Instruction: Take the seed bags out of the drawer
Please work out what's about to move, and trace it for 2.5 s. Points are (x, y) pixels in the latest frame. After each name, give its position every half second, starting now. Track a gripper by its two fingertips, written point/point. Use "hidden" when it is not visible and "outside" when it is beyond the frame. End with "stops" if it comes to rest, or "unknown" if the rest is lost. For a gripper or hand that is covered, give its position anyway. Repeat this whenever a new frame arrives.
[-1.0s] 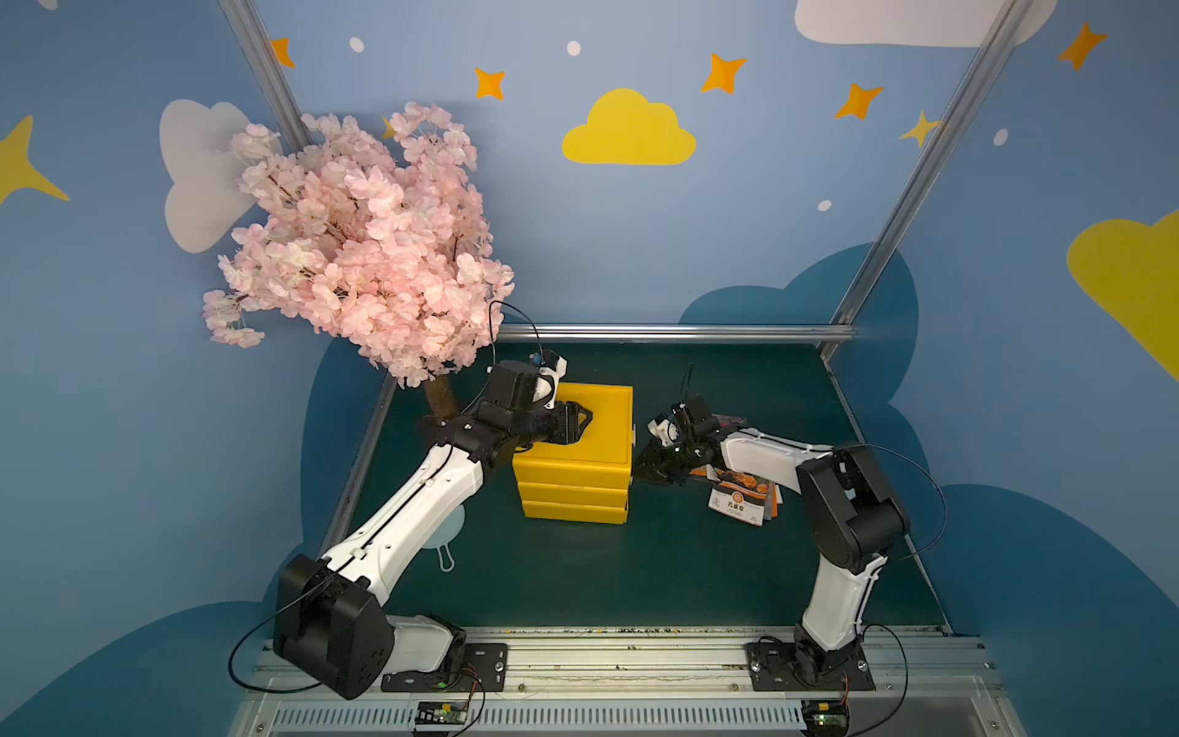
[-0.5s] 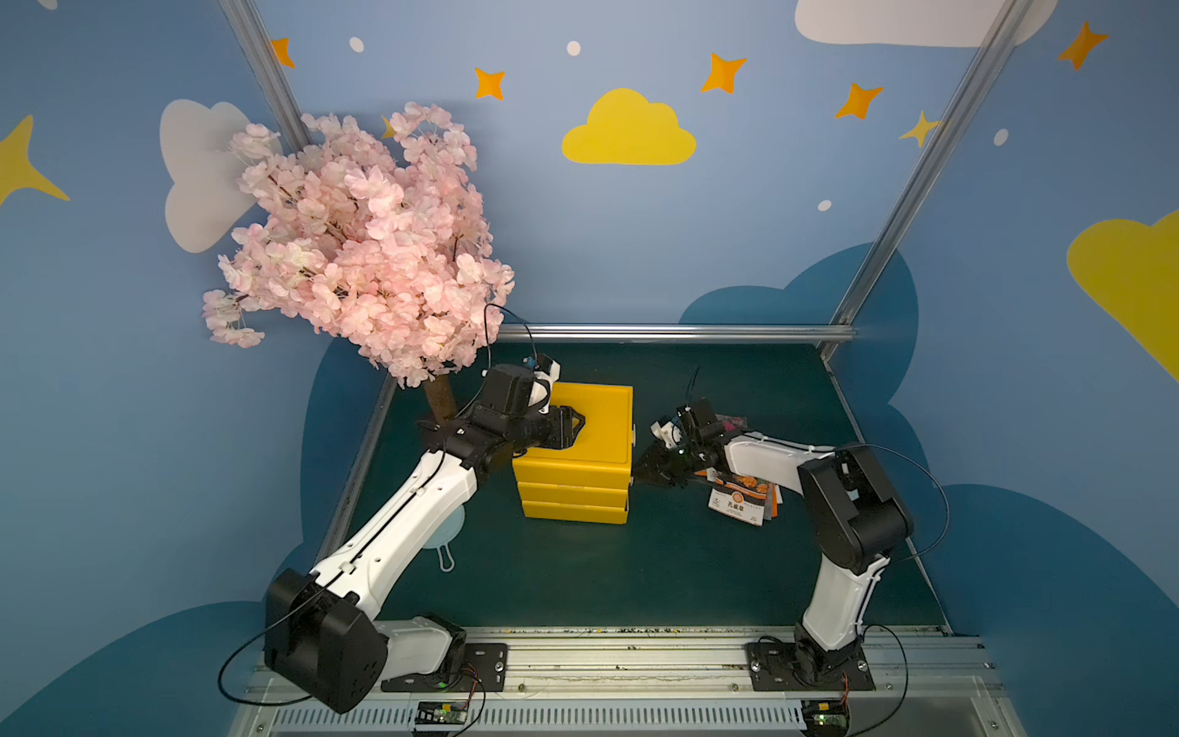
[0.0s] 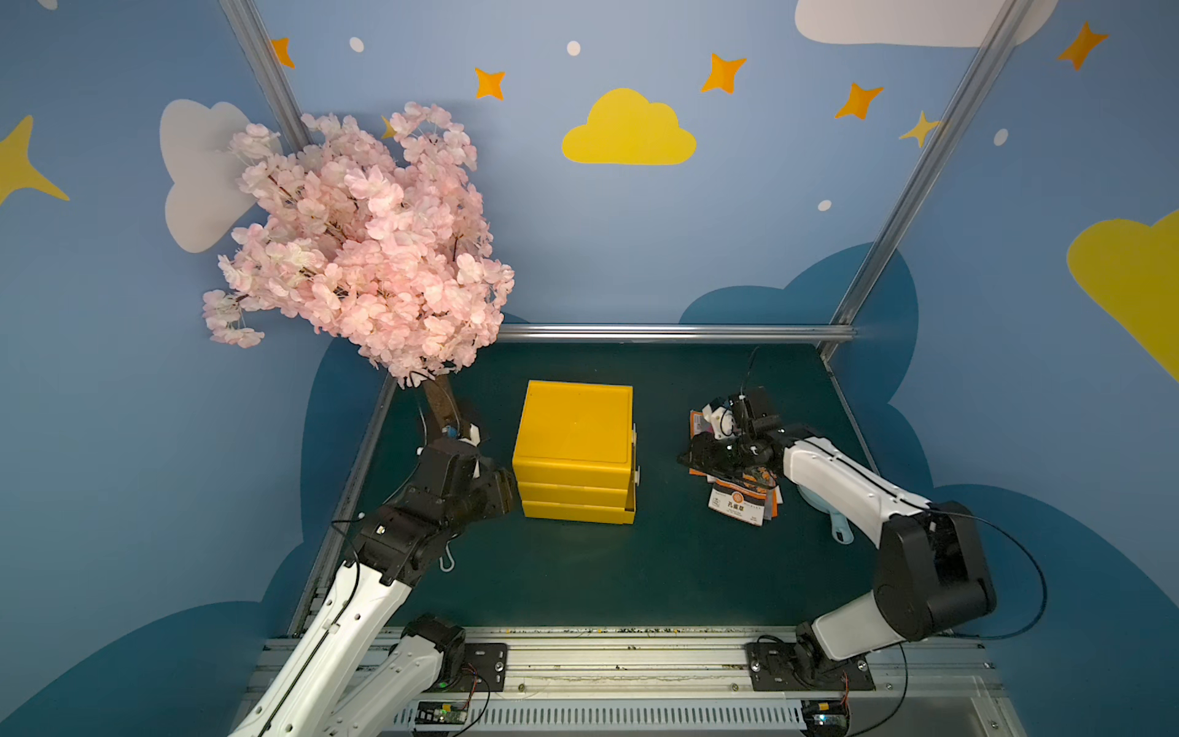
left gripper: (512, 483)/(510, 496) (484, 485)/(484, 497) (477, 478)/(477, 489) (487, 475)/(487, 486) (496, 470)/(496, 481) (497, 462)/(497, 474)
right gripper: (682, 462)/(685, 453) (721, 454)/(723, 443) (753, 469)/(755, 456) (758, 479)/(759, 468) (748, 473)/(749, 462) (750, 472)/(752, 461)

